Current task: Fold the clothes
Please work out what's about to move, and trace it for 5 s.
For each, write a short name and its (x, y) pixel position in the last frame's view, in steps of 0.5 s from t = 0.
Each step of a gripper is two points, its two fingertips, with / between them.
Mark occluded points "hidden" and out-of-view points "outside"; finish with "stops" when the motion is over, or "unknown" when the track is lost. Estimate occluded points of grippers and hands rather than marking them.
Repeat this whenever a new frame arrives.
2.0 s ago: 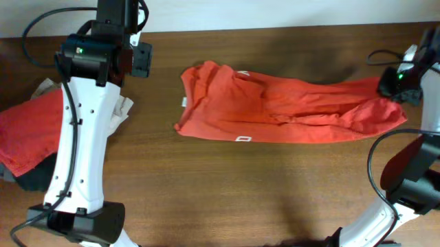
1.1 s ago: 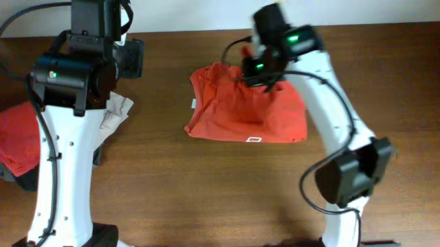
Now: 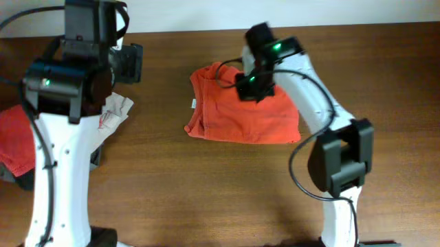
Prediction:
robot's left gripper: (89, 50)/(128, 55) (98, 52)/(135, 58) (100, 53)/(138, 59) (115, 60)/(150, 67) (115, 62)/(155, 69) (175, 71)/(197, 76) (221, 97)/(238, 104) (219, 101)/(236, 108) (218, 102)/(235, 109) stops
robot's right gripper: (239, 100)/(241, 100) (199, 143)/(200, 143) (223, 86)/(224, 86) (218, 92)/(219, 92) (228, 79)/(235, 80) (292, 71)/(310, 79) (291, 109)/(309, 116) (291, 129)/(299, 133) (291, 114)/(310, 121) (275, 111)/(286, 116) (281, 121)/(282, 121)

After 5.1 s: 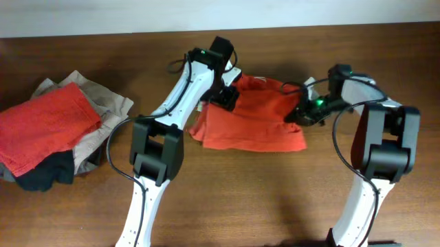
red soccer T-shirt: (251, 114) (277, 109) (269, 108) (255, 110) (253, 108) (253, 108) (254, 111) stops
robot's left gripper: (217, 101)/(234, 108) (202, 52)/(223, 60) (190, 41)/(213, 49) (189, 44)/(212, 52) (184, 42)/(210, 51) (183, 42)/(210, 51) (182, 43)/(209, 52) (192, 54)/(209, 60) (236, 79)/(243, 81) (231, 109)/(240, 111) (223, 91)/(235, 94)
robot's right gripper: (287, 121)/(287, 121) (326, 96)/(326, 96) (263, 96)/(265, 96) (247, 111)/(265, 108) (255, 82)/(273, 82) (261, 91)/(262, 91) (252, 138)/(255, 139) (250, 83)/(250, 83) (261, 83)/(261, 83) (257, 93)/(260, 94) (287, 78)/(297, 83)

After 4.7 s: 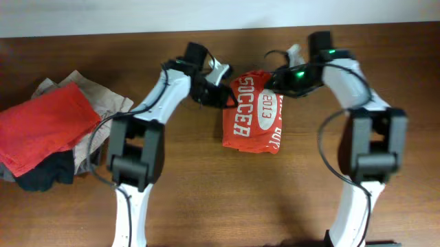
red soccer T-shirt: (252, 113) (252, 113) (252, 113) (252, 113) (252, 113) (261, 124) (250, 136) (246, 138) stops
robot's left gripper: (226, 103)/(238, 105) (232, 106)/(236, 107) (221, 140)/(222, 140) (206, 119)/(209, 120) (181, 58)/(183, 58) (174, 63)/(175, 64) (170, 64)/(178, 67) (128, 83)/(149, 85) (181, 131)/(194, 127) (196, 168)/(209, 151) (200, 169)/(211, 151)
robot's right gripper: (264, 87)/(273, 91) (285, 88)/(292, 91) (267, 114)/(269, 115) (271, 98)/(272, 98) (263, 78)/(263, 78) (284, 107)/(284, 107) (276, 137)/(276, 137) (282, 101)/(282, 101) (269, 103)/(278, 103) (262, 118)/(272, 117) (262, 130)/(270, 130)

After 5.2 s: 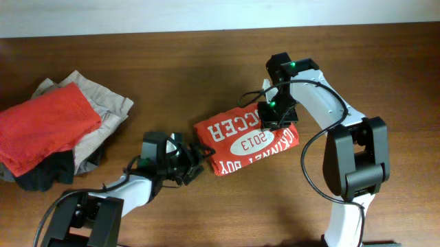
red soccer T-shirt: (246, 138) (246, 138) (249, 139) (251, 140) (254, 139) (256, 134) (256, 134) (263, 132) (229, 107) (196, 81) (121, 53)
robot's left gripper: (202, 169)/(213, 152) (204, 155)/(217, 144) (215, 149)/(227, 139) (217, 164)/(232, 150) (222, 164)/(238, 151) (228, 146)/(230, 145) (224, 151)/(234, 145) (236, 144)/(238, 142) (231, 135)/(231, 135) (203, 95)/(203, 95) (116, 50)/(116, 50)
robot's right gripper: (262, 131)/(269, 131) (262, 131)/(269, 131) (261, 131)/(269, 130) (261, 130)/(269, 130) (261, 130)/(269, 130) (260, 130)/(267, 130) (260, 130)/(267, 130) (256, 132)/(263, 132) (273, 128)/(278, 127) (311, 99)/(317, 101) (310, 100)/(316, 102)

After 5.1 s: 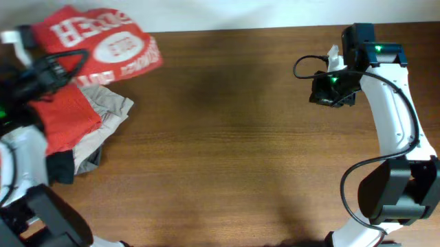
red soccer T-shirt: (100, 47) (51, 67) (65, 64) (70, 68) (67, 71) (52, 73) (54, 72) (59, 72) (73, 78) (72, 94) (46, 119)
robot's left gripper: (94, 51)/(95, 51) (25, 75)/(25, 75) (61, 61)/(61, 61) (87, 61)/(88, 61) (47, 70)/(47, 71) (31, 73)/(32, 73) (28, 60)/(28, 59) (50, 59)/(50, 57) (68, 79)/(69, 78) (42, 95)/(44, 95) outside/(1, 126)

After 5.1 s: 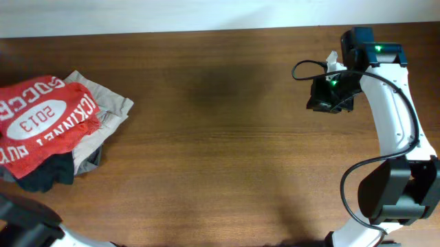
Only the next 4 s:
robot's left gripper: outside (3, 160)/(18, 147) outside (50, 119)/(50, 119) (28, 113)/(40, 104) (32, 107)/(53, 102) (36, 113)/(89, 108) stops
robot's right gripper: (307, 107)/(313, 109) (307, 107)/(313, 109) (307, 106)/(313, 108) (304, 105)/(309, 107) (304, 97)/(310, 99) (329, 76)/(342, 75) (322, 94)/(362, 89) (321, 101)/(360, 96) (348, 112)/(404, 89)

